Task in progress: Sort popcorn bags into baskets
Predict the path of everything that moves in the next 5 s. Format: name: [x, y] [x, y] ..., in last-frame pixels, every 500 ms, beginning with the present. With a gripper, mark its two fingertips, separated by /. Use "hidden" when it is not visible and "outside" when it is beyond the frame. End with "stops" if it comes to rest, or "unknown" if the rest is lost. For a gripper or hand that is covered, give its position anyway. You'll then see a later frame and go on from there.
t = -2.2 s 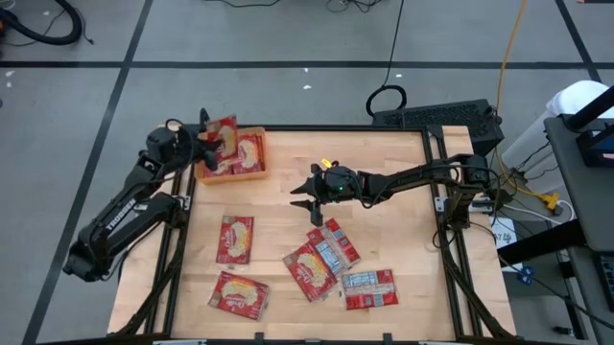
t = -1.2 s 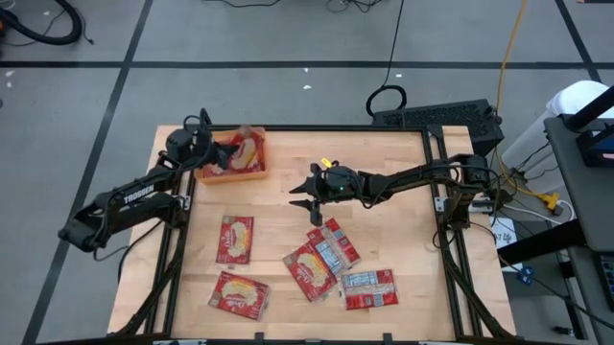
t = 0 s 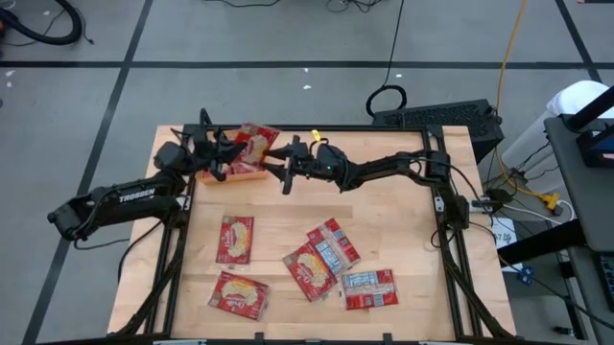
red popcorn bag: [254, 146] [251, 147] [255, 151] [255, 160] [256, 172] [259, 173] [255, 162] [251, 157] [246, 152] stops
robot's left gripper: [247, 142]/[247, 143] [244, 143]/[243, 144] [248, 147]/[248, 150] [248, 147]/[247, 155] [250, 153]/[248, 161] [256, 165]/[255, 173] [252, 158]/[252, 159] [239, 141]/[240, 142] [242, 146]/[244, 147] [237, 142]/[243, 145] [232, 147]/[241, 150]
robot's right gripper: [262, 162]/[264, 153] [263, 156]/[267, 145] [264, 153]/[264, 152] [264, 160]/[264, 160] [267, 169]/[267, 169] [269, 170]/[269, 170] [271, 163]/[272, 160] [279, 183]/[280, 174] [276, 188]/[277, 178] stops

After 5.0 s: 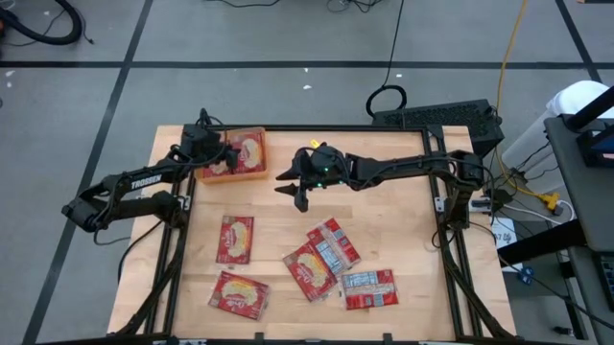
red popcorn bag: [310, 271] [310, 271] [310, 271] [310, 271] [310, 271] [310, 271] [310, 271] [310, 271] [308, 266] [304, 256] [301, 247]
robot's left gripper: [232, 147]/[241, 150] [230, 147]/[234, 149] [225, 142]/[225, 143] [227, 151]/[228, 151] [233, 153]/[234, 153] [228, 147]/[229, 147] [252, 166]/[252, 167] [271, 208]/[271, 211] [282, 243]/[279, 258] [289, 255]/[289, 265] [287, 237]/[287, 237]
robot's right gripper: [276, 189]/[277, 179] [276, 189]/[278, 180] [277, 190]/[278, 180] [278, 190]/[279, 181] [278, 190]/[279, 181] [290, 199]/[292, 191] [322, 232]/[326, 223] [331, 238]/[337, 224] [330, 242]/[333, 227] [329, 239]/[331, 224] [323, 234]/[326, 218]

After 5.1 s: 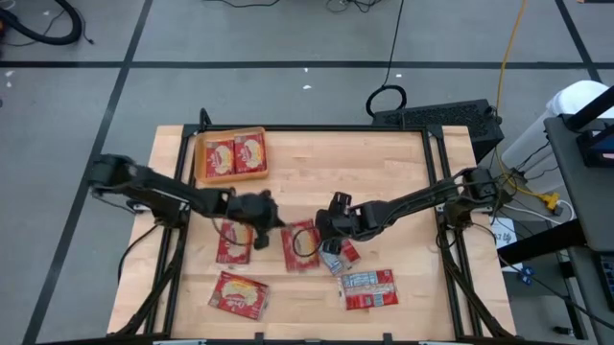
red popcorn bag: [300, 245] [285, 199] [281, 194] [277, 189] [280, 186] [285, 188] [291, 190] [291, 188] [274, 178] [234, 154] [226, 147]
robot's left gripper: [285, 226]/[285, 226] [272, 193]/[272, 193] [271, 182]/[271, 182] [270, 174]/[270, 175] [266, 170]/[266, 172] [256, 169]/[259, 182] [275, 176]/[278, 190] [287, 181]/[288, 190] [271, 178]/[272, 180] [229, 154]/[230, 155] [221, 152]/[222, 152]
robot's right gripper: [322, 229]/[326, 213] [304, 208]/[309, 193] [300, 213]/[303, 198] [275, 204]/[282, 190] [280, 186]/[280, 185] [282, 186]/[282, 185] [292, 188]/[293, 187] [293, 186]/[293, 185] [295, 183]/[297, 175] [303, 186]/[307, 174] [307, 197]/[310, 185]

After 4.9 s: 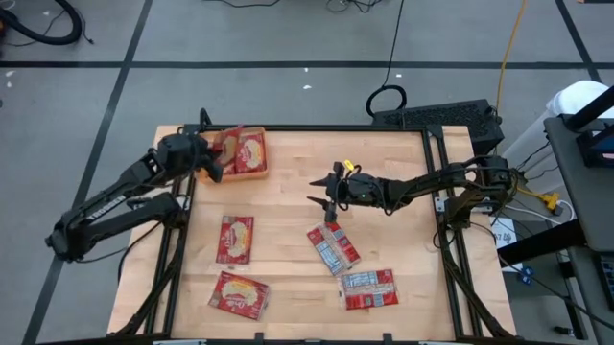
red popcorn bag: [226, 147] [222, 147] [218, 150] [218, 155] stops
red popcorn bag: [334, 246] [334, 246] [334, 246] [334, 246] [334, 246] [334, 246] [334, 246] [334, 246] [331, 244] [325, 239] [323, 238]
robot's left gripper: [221, 150]/[222, 151] [218, 151]/[221, 153] [204, 147]/[213, 149] [210, 145]/[221, 149] [218, 160]/[223, 162] [226, 153]/[230, 155] [259, 175]/[261, 180] [287, 205]/[288, 218] [301, 210]/[302, 225] [295, 213]/[295, 230] [294, 222]/[293, 236]
robot's right gripper: [307, 196]/[309, 184] [307, 196]/[309, 184] [306, 193]/[308, 181] [305, 193]/[308, 181] [305, 192]/[308, 180] [306, 191]/[310, 180] [319, 224]/[322, 214] [340, 256]/[342, 244] [353, 257]/[357, 242] [344, 234]/[347, 224] [340, 223]/[343, 214]

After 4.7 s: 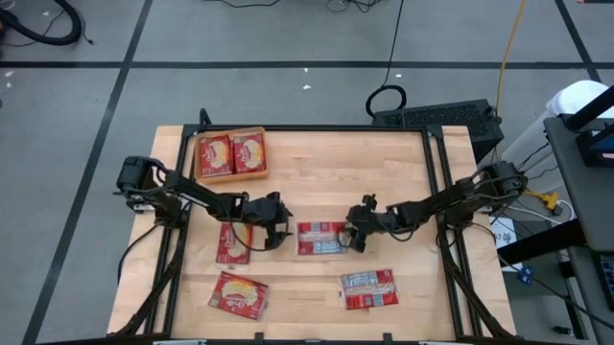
red popcorn bag: [322, 238] [323, 238] [323, 238] [324, 232] [324, 225] [323, 220] [319, 222] [317, 222] [319, 222] [319, 220] [316, 215]
robot's left gripper: [293, 216]/[293, 234] [297, 225]/[295, 237] [295, 235]/[294, 237] [301, 221]/[301, 221] [303, 210]/[303, 210] [303, 205]/[303, 205] [302, 204]/[302, 204] [304, 201]/[304, 202] [303, 215]/[302, 219] [300, 215]/[300, 215] [299, 206]/[299, 206]
robot's right gripper: [343, 227]/[346, 218] [340, 222]/[343, 213] [336, 222]/[339, 213] [338, 233]/[341, 221] [351, 237]/[348, 224] [352, 235]/[348, 222] [341, 236]/[342, 222] [327, 241]/[331, 224] [340, 238]/[337, 224] [336, 231]/[330, 221] [329, 222]/[329, 221]

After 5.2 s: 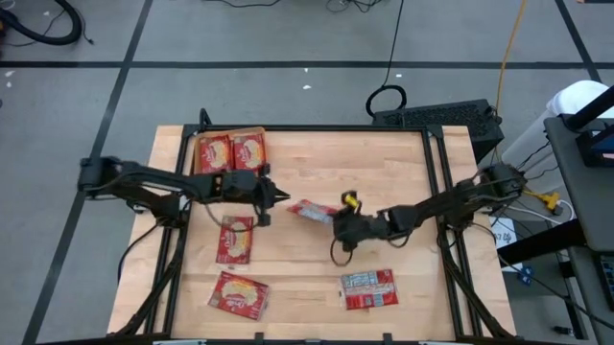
red popcorn bag: [314, 212] [316, 187] [304, 164] [283, 156] [270, 157] [269, 153] [257, 138] [252, 125] [244, 133] [236, 141] [235, 145]
robot's left gripper: [290, 196]/[290, 198] [279, 191]/[280, 202] [279, 177]/[281, 187] [274, 166]/[273, 177] [266, 160]/[263, 176] [260, 154]/[259, 158] [246, 143]/[246, 144] [248, 122]/[248, 123] [240, 130]/[241, 131] [234, 140]/[235, 140] [233, 145]/[234, 146]
robot's right gripper: [328, 214]/[328, 213] [329, 191]/[330, 190] [324, 168]/[325, 168] [297, 165]/[298, 164] [288, 166]/[288, 165] [284, 167]/[284, 166] [280, 169]/[283, 162] [305, 186]/[308, 176] [325, 185]/[329, 176] [335, 186]/[339, 177] [335, 186]/[339, 177]

